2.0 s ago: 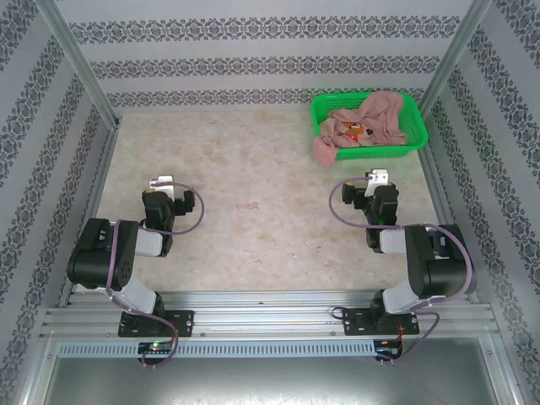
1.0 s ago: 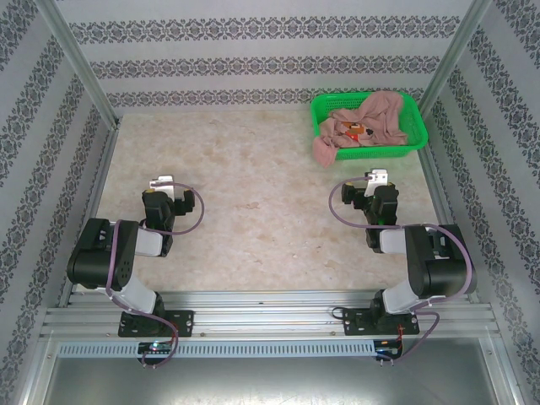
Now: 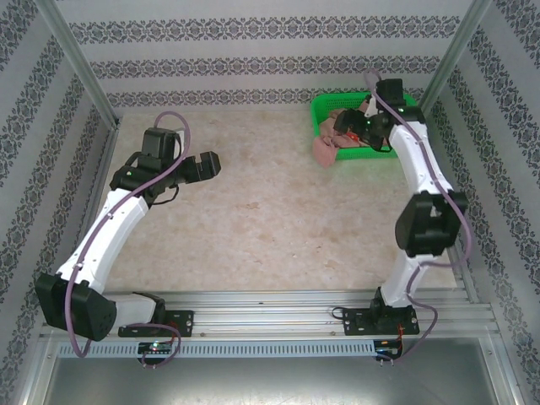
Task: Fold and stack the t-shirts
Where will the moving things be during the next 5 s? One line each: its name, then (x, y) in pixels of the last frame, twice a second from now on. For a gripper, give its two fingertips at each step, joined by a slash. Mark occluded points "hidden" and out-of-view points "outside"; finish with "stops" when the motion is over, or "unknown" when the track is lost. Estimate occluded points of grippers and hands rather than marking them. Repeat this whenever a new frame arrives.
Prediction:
pink t-shirt: (363, 126) (363, 126) (363, 126) (363, 126) (363, 126) (363, 126) (363, 126) (362, 118) (319, 127) (249, 151) (239, 185)
robot's left gripper: (186, 170)/(215, 164) (180, 173)/(210, 168) (174, 180)/(204, 175) (178, 180)/(207, 174) (178, 180)/(207, 173) (175, 180)/(205, 174) (175, 181)/(205, 174) (172, 181)/(201, 174) (168, 136)/(194, 125) (188, 137)/(204, 130) (191, 163)/(208, 160)
robot's right gripper: (340, 128)/(362, 139) (330, 131)/(344, 140) (328, 134)/(329, 134) (334, 84)/(342, 91) (327, 130)/(340, 139) (327, 139)/(338, 146) (325, 141)/(331, 145) (331, 122)/(332, 122) outside (253, 7)/(253, 7) (251, 74)/(251, 75)

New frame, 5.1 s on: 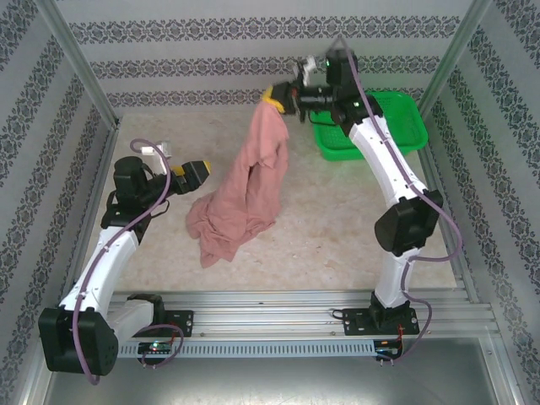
pink t-shirt: (243, 192) (246, 201) (241, 204) stops
robot's left gripper: (190, 168)/(209, 165) (209, 205)/(233, 205) (202, 224)/(228, 222) (204, 246)/(231, 248) (220, 244)/(238, 246) (223, 252)/(240, 257) (229, 257)/(230, 257) (231, 210)/(231, 210) (222, 248)/(239, 253) (229, 258)/(242, 265) (234, 259)/(241, 264)
robot's right gripper: (264, 98)/(264, 98) (280, 147)/(280, 148) (262, 149)/(269, 155) (283, 148)/(304, 161) (287, 189)/(308, 202) (287, 190)/(308, 202) (287, 191)/(308, 203) (285, 195)/(306, 207) (288, 198)/(310, 211) (298, 196)/(318, 211) (303, 199)/(323, 214)

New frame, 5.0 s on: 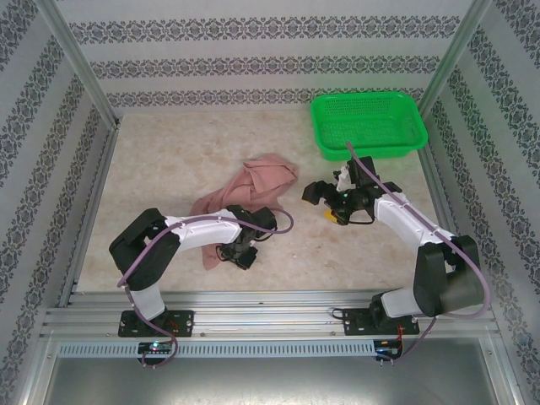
pink t-shirt: (241, 204) (242, 203) (242, 203) (239, 200) (237, 199) (234, 197) (228, 192) (216, 188) (229, 195) (235, 199) (236, 200)
robot's left gripper: (234, 259)/(241, 264) (234, 254)/(234, 254) (234, 209)/(234, 209) (188, 169)/(188, 169) (171, 155)/(172, 155) (166, 153)/(166, 153) (152, 138)/(152, 138) (131, 83)/(132, 83) (150, 92)/(151, 92) (158, 119)/(173, 115) (165, 178)/(191, 169)
robot's right gripper: (303, 199)/(323, 214) (303, 203)/(322, 218) (297, 206)/(317, 219) (264, 220)/(286, 228) (230, 239)/(248, 241) (232, 244)/(241, 245) (255, 209)/(256, 209) (305, 199)/(306, 200) (322, 198)/(322, 198) (318, 190)/(322, 192) (304, 177)/(326, 185)

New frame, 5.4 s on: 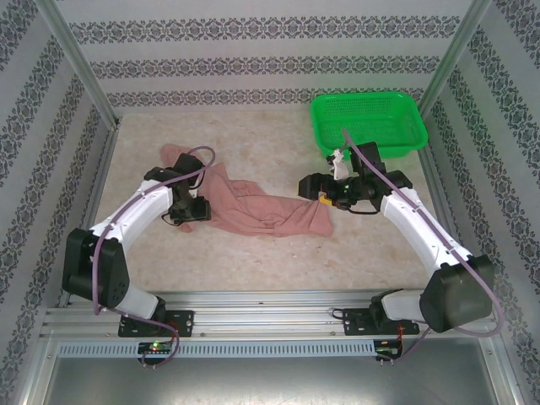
robot's left gripper: (190, 220)/(205, 218) (188, 224)/(199, 225) (197, 212)/(197, 212) (189, 236)/(189, 235) (181, 250)/(182, 249) (172, 263)/(182, 247) (192, 268)/(200, 255) (192, 264)/(195, 252) (183, 251)/(185, 239) (183, 247)/(183, 245) (174, 225)/(175, 225)
robot's right gripper: (298, 192)/(319, 200) (299, 196)/(320, 203) (299, 197)/(320, 205) (297, 199)/(318, 207) (294, 195)/(314, 204) (294, 188)/(314, 197) (294, 185)/(312, 196) (293, 185)/(310, 195) (292, 185)/(309, 196) (292, 184)/(309, 195) (299, 193)/(319, 205)

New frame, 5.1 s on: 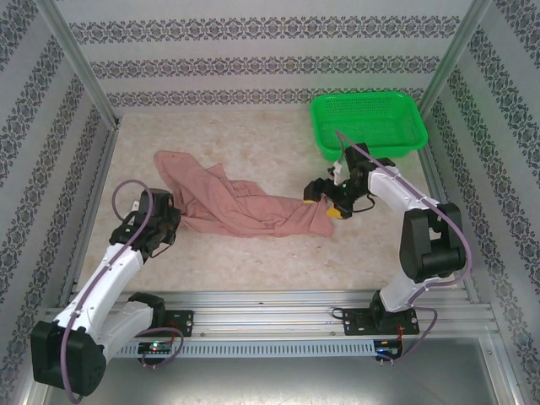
pink t-shirt: (233, 202) (233, 203) (233, 204) (232, 204) (232, 204) (232, 197) (236, 164) (240, 130) (248, 118) (257, 120) (255, 99)
robot's left gripper: (174, 217)/(174, 217) (175, 210)/(175, 210) (177, 216)/(177, 216) (178, 219)/(179, 219) (175, 219)/(175, 219) (171, 218)/(171, 218) (157, 176)/(157, 176) (138, 91)/(138, 91) (90, 3)/(90, 3) (124, 40)/(124, 40) (132, 15)/(132, 15)
robot's right gripper: (304, 201)/(325, 213) (307, 223)/(327, 227) (308, 226)/(322, 227) (305, 229)/(317, 228) (315, 227)/(316, 227) (334, 206)/(334, 206) (348, 177)/(348, 177) (366, 87)/(366, 88) outside (380, 9)/(380, 10) (363, 4)/(363, 5)

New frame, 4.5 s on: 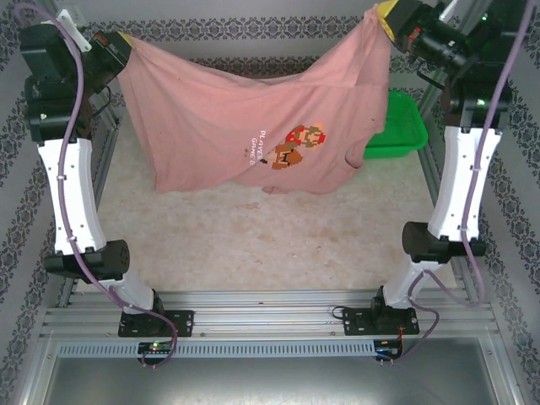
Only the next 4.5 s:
pink t-shirt: (257, 120) (255, 99) (257, 112) (258, 142) (262, 162) (265, 177) stops
robot's left gripper: (124, 40)/(124, 40) (132, 16)/(132, 15) (137, 43)/(137, 43) (193, 195)/(193, 194) (221, 196)/(222, 195) (210, 192)/(222, 183) (212, 202)/(218, 194) (227, 212)/(234, 203) (216, 201)/(224, 193) (223, 200)/(229, 194)
robot's right gripper: (381, 9)/(381, 10) (363, 4)/(363, 5) (366, 37)/(366, 37) (342, 196)/(342, 196) (348, 219)/(348, 220) (348, 223)/(348, 223) (347, 224)/(348, 224) stops

